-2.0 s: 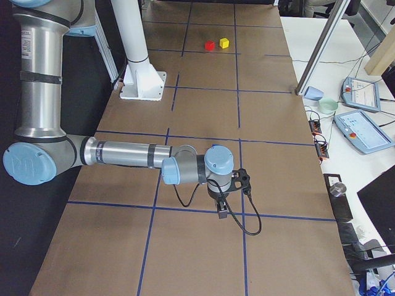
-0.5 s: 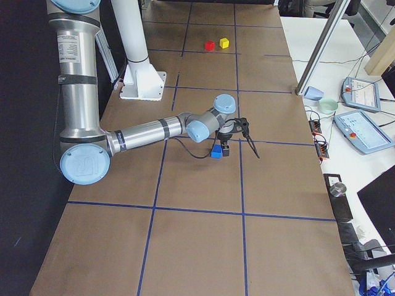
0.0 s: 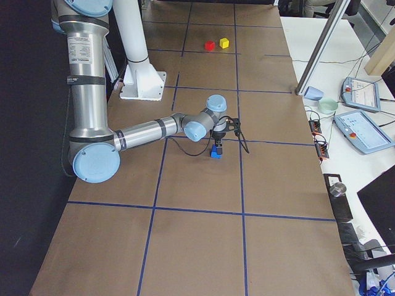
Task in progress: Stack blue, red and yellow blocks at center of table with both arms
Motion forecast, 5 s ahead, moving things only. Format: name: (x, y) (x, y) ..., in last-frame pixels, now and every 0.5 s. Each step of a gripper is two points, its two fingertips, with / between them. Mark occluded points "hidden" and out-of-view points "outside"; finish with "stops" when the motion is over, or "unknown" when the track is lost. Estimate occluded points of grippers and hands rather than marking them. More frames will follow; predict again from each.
blue block: (216, 151) (216, 151) (219, 140) (224, 125) (223, 110) (219, 95) (217, 86) stops
robot's left gripper: outside/(215, 3) outside/(215, 3) outside/(215, 3) outside/(215, 3) outside/(215, 3) outside/(215, 3) outside/(215, 3) outside/(215, 3) outside/(218, 3) outside/(227, 2) (230, 4)/(226, 10)
robot's right gripper: (218, 139)/(220, 154) (215, 144)/(217, 158) (216, 146)/(217, 155) (224, 124)/(225, 131) (222, 94)/(222, 101) (217, 83)/(217, 89) (216, 85)/(216, 90) (223, 76)/(223, 85) (243, 83)/(245, 93) (255, 118)/(265, 130) (236, 168)/(248, 185)

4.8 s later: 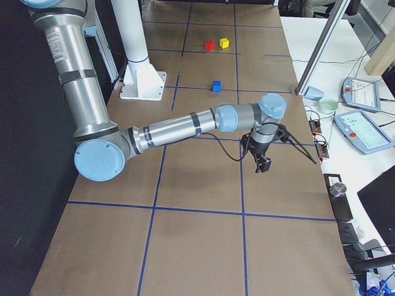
red block: (210, 46) (210, 46) (210, 46) (210, 46) (210, 46) (210, 46) (209, 47) (213, 53) (215, 63) (215, 74) (215, 80)
robot's left gripper: outside/(228, 4) (228, 17)/(223, 22) (220, 33)/(216, 38) (213, 37)/(209, 43) (212, 40)/(208, 46) (212, 45)/(208, 50) (211, 46)/(208, 49) (215, 50)/(213, 54) (219, 63)/(218, 67) (219, 76)/(219, 81) (217, 79)/(217, 84)
robot's right gripper: (249, 147)/(261, 162) (218, 188)/(228, 207) (213, 193)/(223, 213) (213, 193)/(222, 214) stops

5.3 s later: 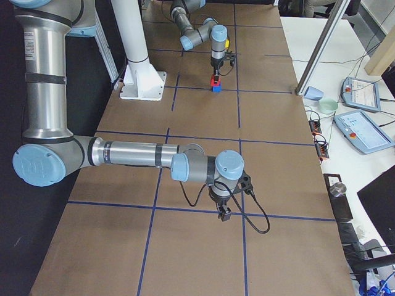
robot's left gripper: (217, 79)/(217, 84) (218, 79)/(218, 85) (219, 79)/(219, 84) (219, 78)/(219, 85) (225, 66)/(224, 74) (233, 44)/(229, 50) (234, 31)/(227, 36) (233, 32)/(223, 35) (231, 36)/(222, 39) (230, 41)/(221, 44) (229, 43)/(221, 46)

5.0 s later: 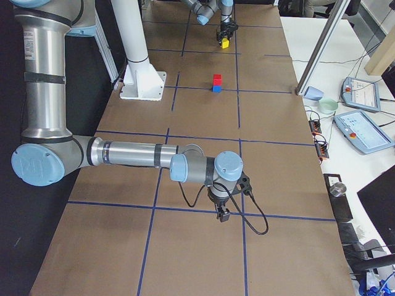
yellow block: (224, 43) (224, 43) (224, 42) (221, 46) (214, 56) (215, 62) (216, 68) (217, 72) stops
robot's left gripper: (229, 43)/(221, 46) (228, 44)/(223, 46) (229, 42)/(225, 45) (225, 43)/(222, 48) (217, 56)/(215, 61) (217, 66)/(217, 71) (218, 69)/(218, 74) (219, 71)/(219, 76) stops

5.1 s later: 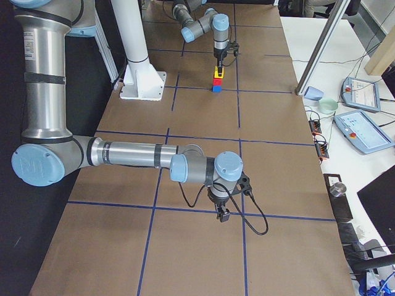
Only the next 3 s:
robot's left gripper: (221, 71)/(221, 77) (221, 71)/(221, 77) (222, 66)/(222, 75) (228, 47)/(226, 55) (235, 20)/(230, 26) outside/(224, 3) outside/(214, 3)

